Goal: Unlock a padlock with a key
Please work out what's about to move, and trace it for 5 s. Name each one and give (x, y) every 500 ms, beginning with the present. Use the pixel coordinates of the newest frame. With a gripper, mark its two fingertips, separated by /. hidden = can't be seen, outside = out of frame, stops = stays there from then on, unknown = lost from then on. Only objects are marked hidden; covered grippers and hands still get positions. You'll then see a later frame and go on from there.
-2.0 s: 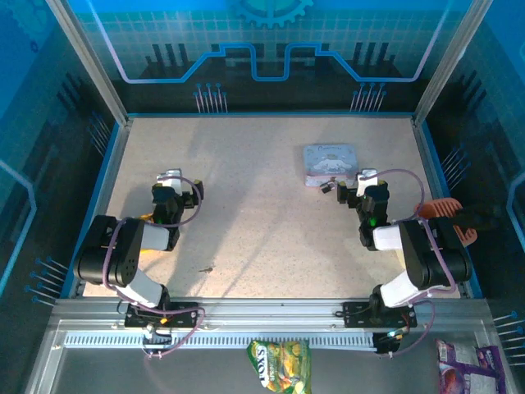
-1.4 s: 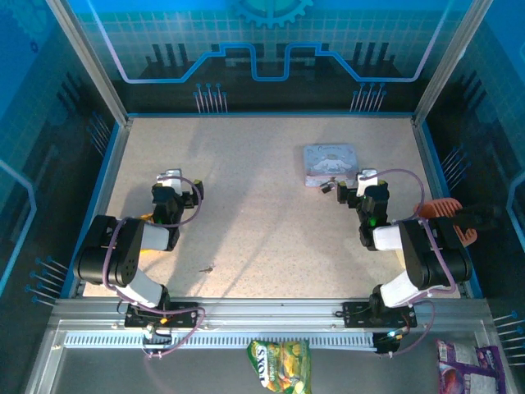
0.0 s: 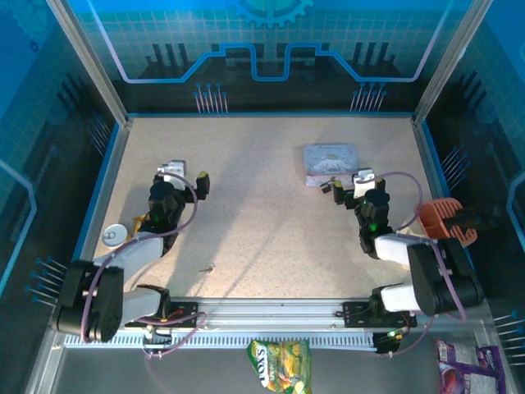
small metal key: (206, 270) (206, 270) (206, 270) (206, 270) hidden hidden hidden hidden hidden (264, 222) (263, 222)
robot's left gripper: (169, 169)/(199, 171) (156, 160)/(183, 148) (180, 180)/(207, 173) (148, 198)/(178, 187) (126, 211)/(155, 195) (125, 212)/(154, 195) (126, 210)/(155, 194) (131, 207)/(160, 192) (172, 200)/(198, 191) (231, 201)/(247, 200) (255, 208)/(266, 210)
robot's right gripper: (344, 181)/(373, 180) (362, 154)/(395, 157) (326, 185)/(355, 182) (257, 242)/(281, 228) (212, 275)/(226, 259) (207, 273)/(216, 262) (212, 267)/(215, 262) (219, 260)/(219, 260) (247, 239)/(248, 239) (270, 226)/(270, 226) (267, 223)/(267, 223)

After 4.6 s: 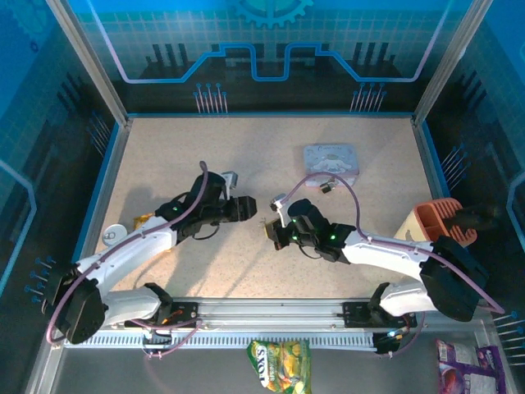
small metal key: (264, 222) (263, 223) (262, 223) (259, 219) (249, 207) (256, 214) (255, 219) (254, 221) (254, 221) (258, 219) (264, 216)
robot's left gripper: (238, 203)/(254, 203) (256, 209)/(266, 210) (260, 210)/(262, 210) (258, 206)/(258, 206) (246, 196)/(246, 195) (252, 203)/(252, 202) (249, 208)/(249, 208) (249, 211)/(249, 211) stops
robot's right gripper: (269, 225)/(269, 225) (266, 223)/(266, 223) (266, 223)/(266, 223) (264, 221)/(271, 217) (275, 218)/(289, 209) (260, 231)/(274, 215) (257, 226)/(266, 216) (258, 222)/(263, 217) (258, 222)/(262, 219) (256, 223)/(258, 220) (257, 222)/(257, 222)

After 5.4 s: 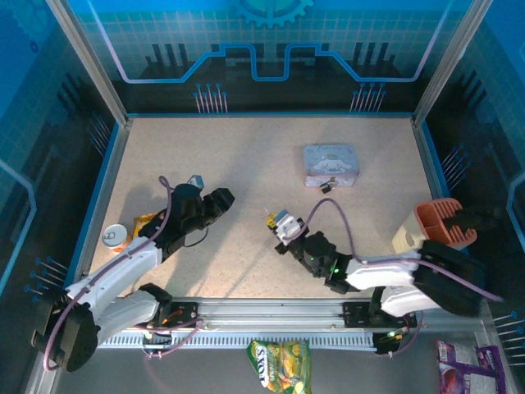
small metal key: (268, 213) (313, 200) (346, 196) (361, 206) (377, 217) (371, 218) (365, 218) (359, 219) (348, 218) (337, 216) (334, 216)
light blue tin box: (331, 165) (331, 165) (331, 165) (331, 165) (331, 165) (311, 162) (291, 159) (271, 156) (258, 172) (246, 187) (244, 191)
robot's left gripper: (221, 201)/(231, 193) (247, 191)/(260, 190) (316, 188)/(329, 195) (319, 184)/(333, 192) (319, 182)/(333, 190) (320, 182)/(330, 186) (308, 178)/(316, 180) (254, 174)/(261, 174) (223, 198)/(231, 198) (243, 215)/(252, 215) (240, 216)/(259, 215)
robot's right gripper: (274, 215)/(274, 214) (322, 196)/(322, 196) (369, 201)/(369, 201) (387, 218)/(387, 218) (378, 222)/(378, 222) (375, 224)/(375, 224) (373, 225)/(373, 225) (361, 225)/(361, 225) (344, 223)/(344, 223) (337, 221)/(338, 221) (337, 221)/(337, 221)

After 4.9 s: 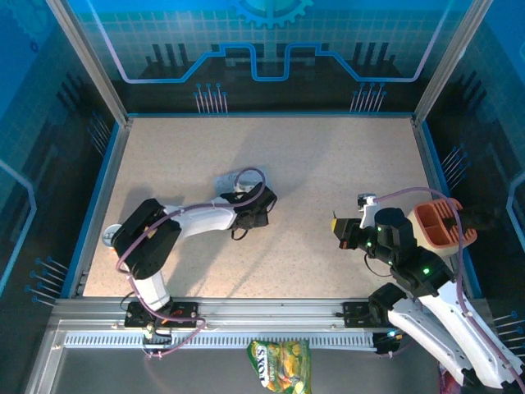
small metal key: (335, 216) (331, 218) (330, 217) (324, 219) (318, 221) (308, 224) (291, 223) (273, 217) (264, 215) stops
light blue tin box: (244, 190) (244, 191) (245, 189) (245, 188) (245, 186) (244, 185) (244, 185) (246, 181) stops
robot's left gripper: (242, 214)/(260, 213) (233, 217)/(248, 217) (241, 212)/(252, 213) (243, 210)/(253, 210) (246, 207)/(251, 207) (249, 206)/(252, 206) (253, 205)/(254, 204) (256, 202)/(257, 201) stops
robot's right gripper: (337, 221)/(337, 221) (334, 223)/(334, 223) (333, 222)/(333, 222) (328, 223)/(328, 223) (322, 226)/(322, 226) (312, 229)/(312, 229) (293, 227)/(293, 227) (274, 222)/(275, 222) (266, 217)/(266, 217) stops

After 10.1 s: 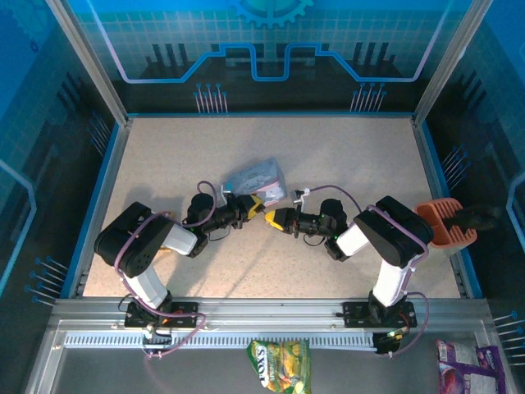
robot's right gripper: (267, 215)/(267, 215) (267, 214)/(267, 214) (268, 212)/(268, 212) (269, 210)/(269, 210) (270, 208)/(270, 208) (271, 207)/(271, 207) (272, 210)/(272, 210) (275, 210)/(275, 210) (278, 207)/(278, 208) (275, 208)/(275, 208) (272, 210)/(272, 210)

